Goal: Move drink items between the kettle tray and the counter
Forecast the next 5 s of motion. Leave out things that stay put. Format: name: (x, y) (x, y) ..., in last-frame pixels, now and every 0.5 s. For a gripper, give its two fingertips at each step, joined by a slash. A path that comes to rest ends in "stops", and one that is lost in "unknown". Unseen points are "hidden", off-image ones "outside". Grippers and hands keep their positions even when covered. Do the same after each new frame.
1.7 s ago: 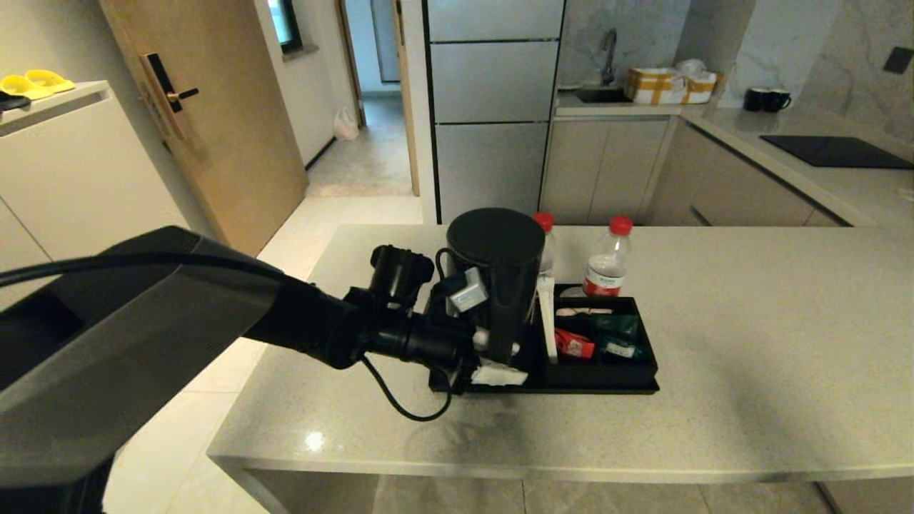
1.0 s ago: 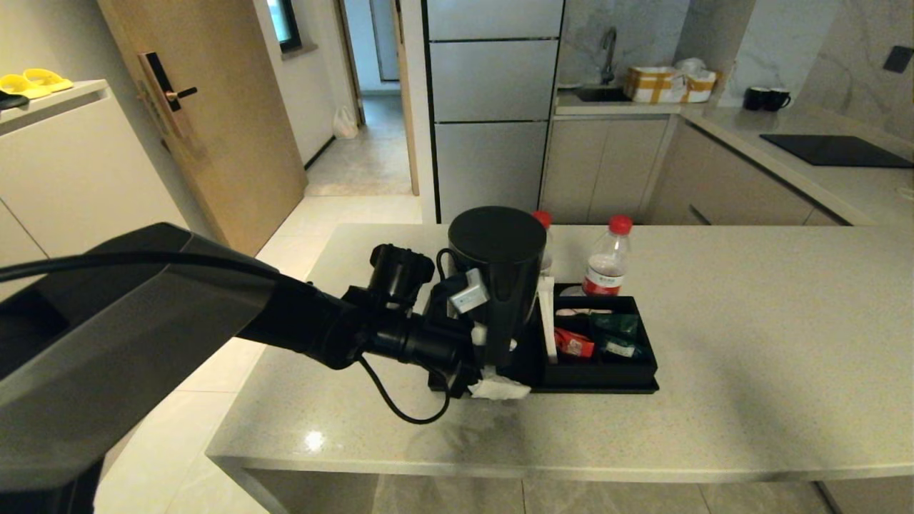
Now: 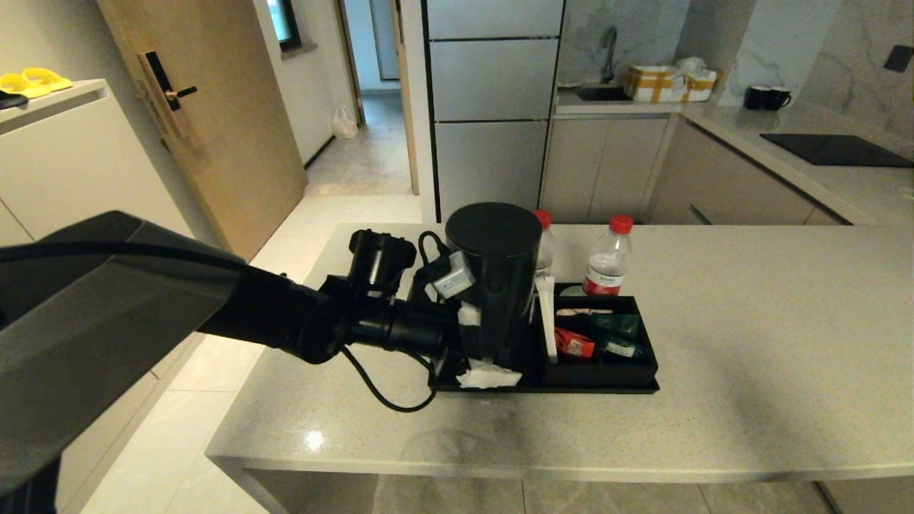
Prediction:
robot's left gripper: (500, 316)/(516, 372) (470, 299)/(487, 351) (467, 309)/(483, 361) (489, 315)/(506, 374) (462, 304)/(479, 356) (464, 301)/(480, 351) (448, 292)/(463, 339) (427, 284)/(441, 328) (355, 276)/(368, 300) (222, 222)/(222, 223) outside

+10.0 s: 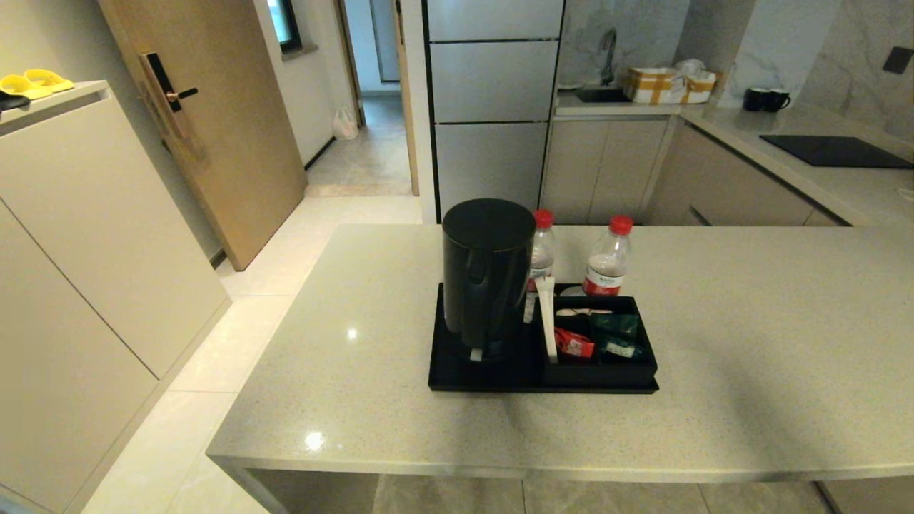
robot's right gripper: outside outside outside outside (766, 330)/(768, 330) (667, 332)/(669, 332) (657, 311)/(659, 312) (640, 312)/(671, 312) (612, 317)/(663, 315) (626, 333)/(667, 307) (616, 341)/(648, 306)

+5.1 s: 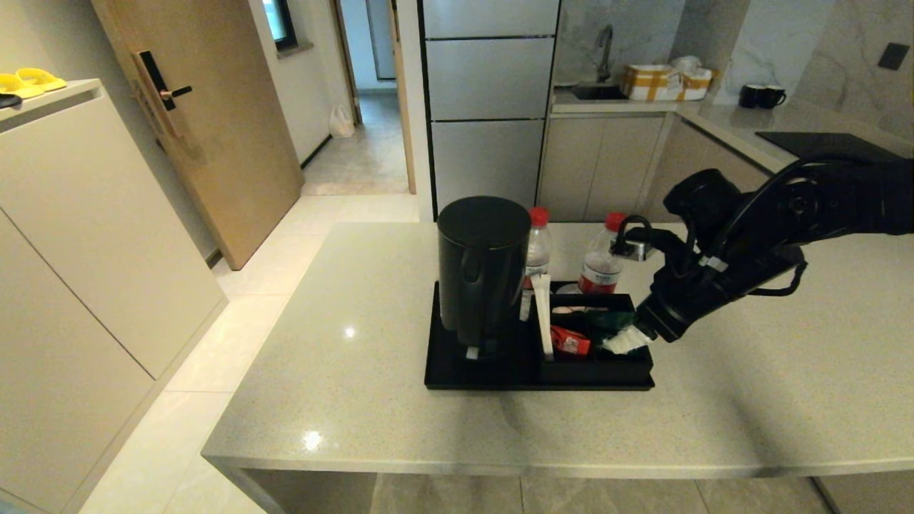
dark green tea packet: (613, 343) (613, 343) (613, 342) (614, 342) (620, 332) (640, 297) (670, 288) (712, 318) (725, 339) (668, 338) (642, 342)
robot's right gripper: (606, 348)/(637, 311) (599, 373)/(628, 335) (595, 354)/(626, 320) (599, 355)/(623, 329) (612, 338)/(613, 337) (617, 317)/(618, 316) (704, 249)/(706, 249) (768, 308)/(770, 308) (728, 321)/(730, 320) (655, 317)/(656, 317) (630, 327)/(632, 327)

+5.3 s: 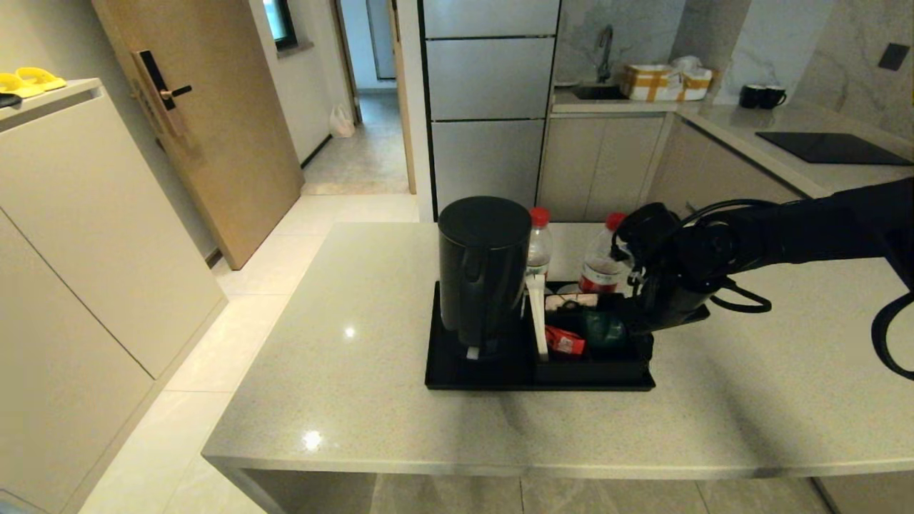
dark green tea packet: (640, 344) (648, 343) (648, 344) (653, 347) (658, 349) stops
robot's right gripper: (641, 325)/(643, 324) (647, 324)/(649, 323) (646, 325)/(648, 324) (629, 326)/(662, 318) (626, 317)/(677, 305) (641, 301)/(705, 288) (648, 285)/(720, 274) (651, 277)/(732, 272) (712, 282)/(753, 281) (831, 284)/(834, 284) outside

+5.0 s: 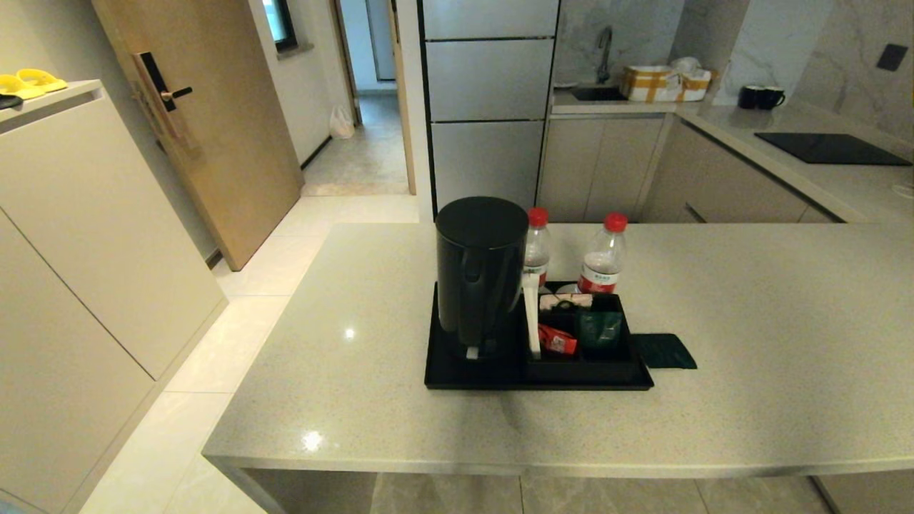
robot's right gripper: outside outside outside outside (708, 275)/(748, 273) (631, 229)/(689, 233) (596, 247)/(656, 251) (580, 251)/(639, 254) (577, 257)/(635, 259) (576, 258)/(634, 260) (576, 258)/(621, 259)

